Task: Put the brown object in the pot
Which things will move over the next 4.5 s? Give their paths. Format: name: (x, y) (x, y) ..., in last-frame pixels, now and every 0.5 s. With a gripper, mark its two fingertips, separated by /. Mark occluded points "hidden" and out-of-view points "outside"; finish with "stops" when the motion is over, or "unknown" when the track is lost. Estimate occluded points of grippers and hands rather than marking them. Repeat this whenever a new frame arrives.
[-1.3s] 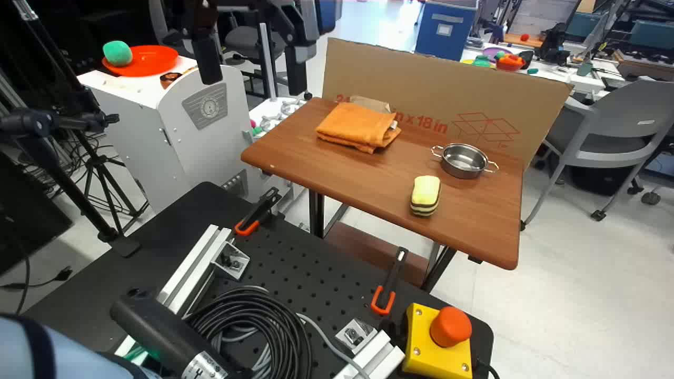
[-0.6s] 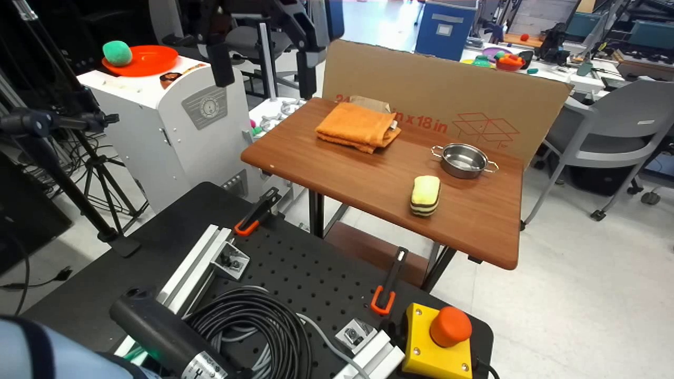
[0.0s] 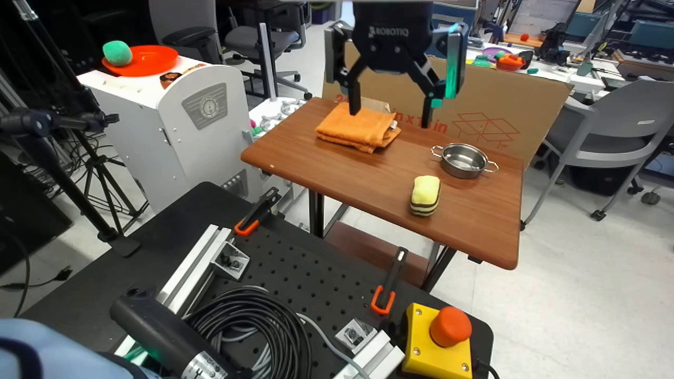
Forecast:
yellow and brown striped plush: (424, 196) (424, 196) (425, 196) (425, 196) (422, 192) (439, 162) (461, 139) (468, 135) (466, 149) (465, 157)
gripper: (425, 124)/(360, 114) (445, 171)/(392, 157) (464, 198)/(415, 183) (446, 212)/(404, 199) (430, 205)/(412, 200) (442, 175)/(433, 173) (471, 148)/(462, 146) (472, 144)/(464, 142) (479, 157)/(456, 153) (489, 155)/(446, 147)

